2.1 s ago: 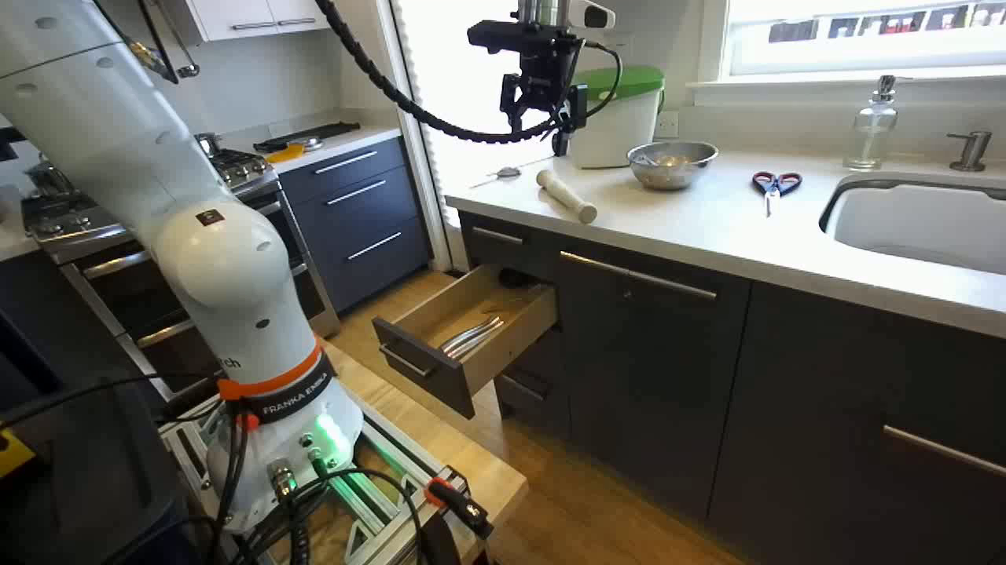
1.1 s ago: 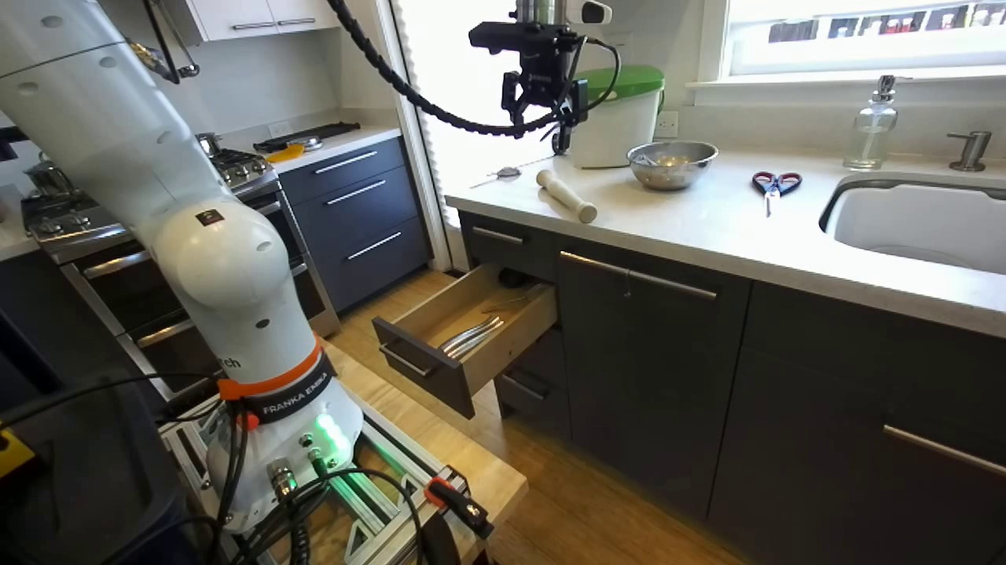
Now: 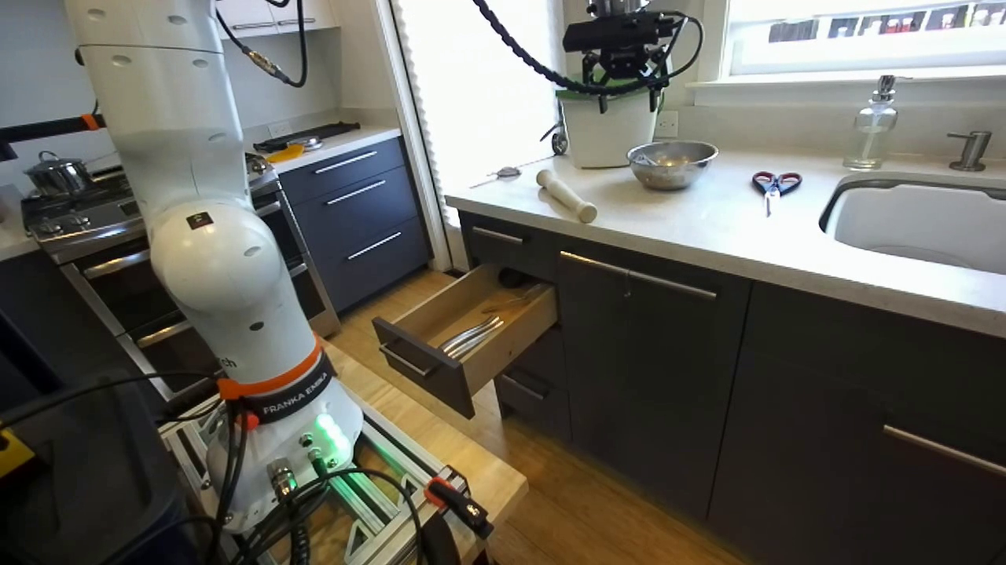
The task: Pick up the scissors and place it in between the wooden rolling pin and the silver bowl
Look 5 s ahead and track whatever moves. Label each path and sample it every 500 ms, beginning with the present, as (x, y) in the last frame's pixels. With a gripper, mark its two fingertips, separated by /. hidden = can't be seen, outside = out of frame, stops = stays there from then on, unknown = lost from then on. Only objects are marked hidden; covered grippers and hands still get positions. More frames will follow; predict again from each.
gripper: (652, 110)/(606, 112) (710, 101)/(659, 109) (729, 105)/(677, 113) (728, 104)/(677, 112) (727, 109)/(676, 116) (738, 143)/(688, 146) (747, 168)/(699, 166) (765, 171)/(717, 170) (780, 184)/(730, 182) (788, 197)/(739, 194) (786, 207)/(737, 201)

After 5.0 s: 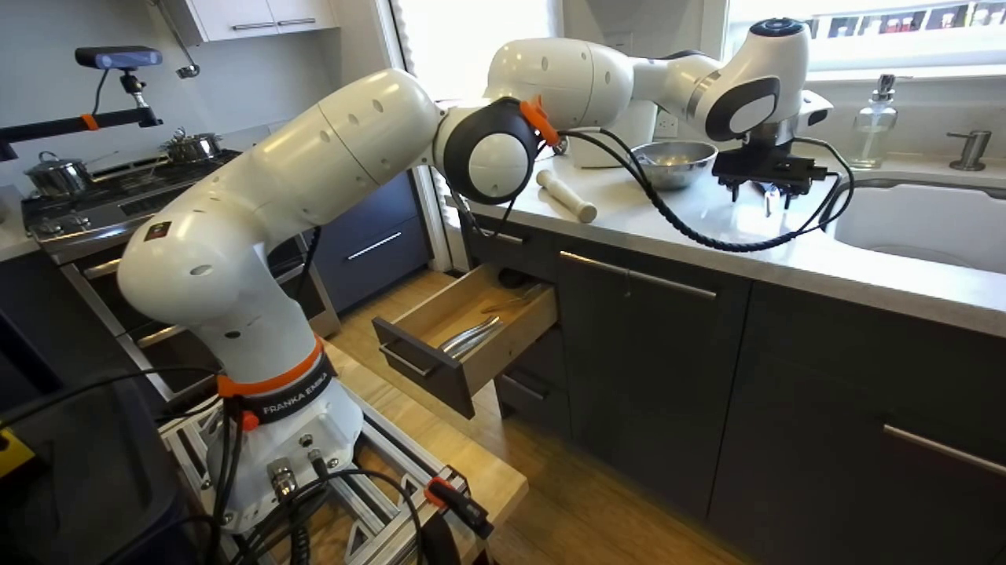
red and black handled scissors: (773, 188) (775, 189) (776, 190) (776, 190) (775, 190) (775, 190) (774, 190) (771, 189) (769, 188) (766, 177) (763, 165)
gripper: (786, 207)/(737, 201) (775, 211)/(728, 202) (756, 211)/(713, 198) (760, 204)/(717, 192) (775, 194)/(731, 185) (780, 194)/(738, 186) (773, 195)/(754, 192) (777, 195)/(759, 193) (779, 198)/(756, 194) (776, 197)/(764, 195) (768, 177)/(756, 174)

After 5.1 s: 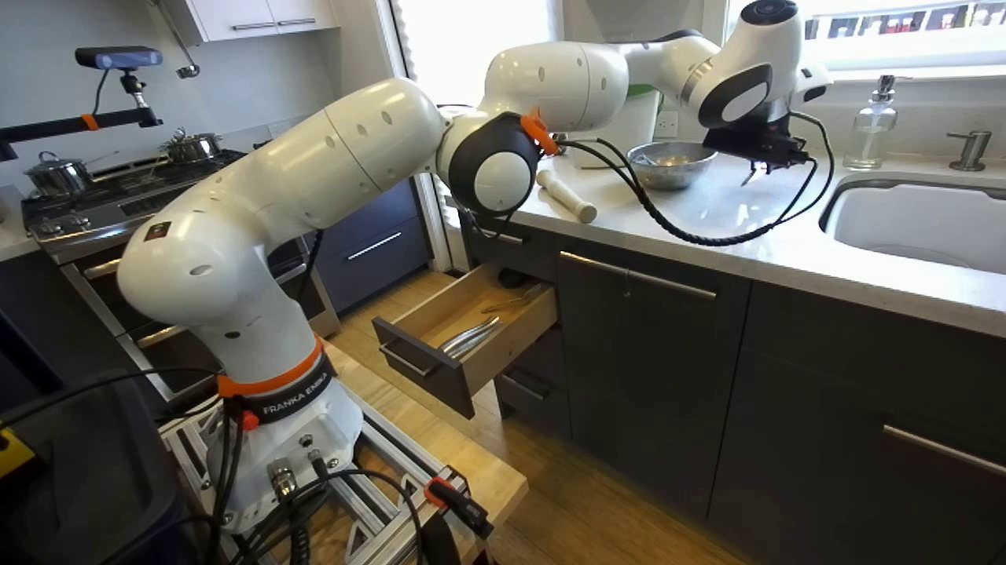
red and black handled scissors: (762, 163) (746, 135) (723, 114) (693, 94) (666, 83) (655, 90) (624, 108) (604, 125) (599, 142) (599, 156) (603, 168)
gripper: (769, 171)/(757, 168) (750, 148)/(738, 143) (724, 125)/(711, 120) (701, 101)/(689, 97) (677, 91)/(665, 87) (670, 99)/(658, 95) (630, 116)/(620, 112) (618, 131)/(609, 126) (616, 163)/(608, 158) (616, 171)/(608, 166) (614, 182)/(606, 178)

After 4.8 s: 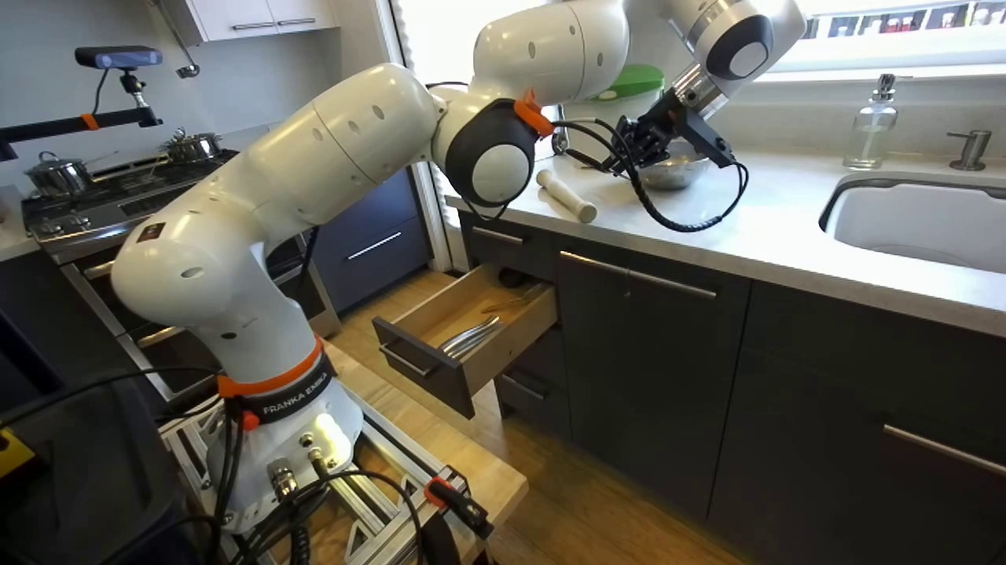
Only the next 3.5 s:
red and black handled scissors: (599, 165) (609, 172) (615, 176) (617, 180) (616, 191) stops
gripper: (613, 176)/(605, 171) (623, 186)/(615, 182) (631, 189)/(622, 187) (632, 193)/(624, 191) (635, 194)/(621, 190) (646, 190)/(616, 181) (649, 168)/(618, 160) (655, 148)/(622, 141)

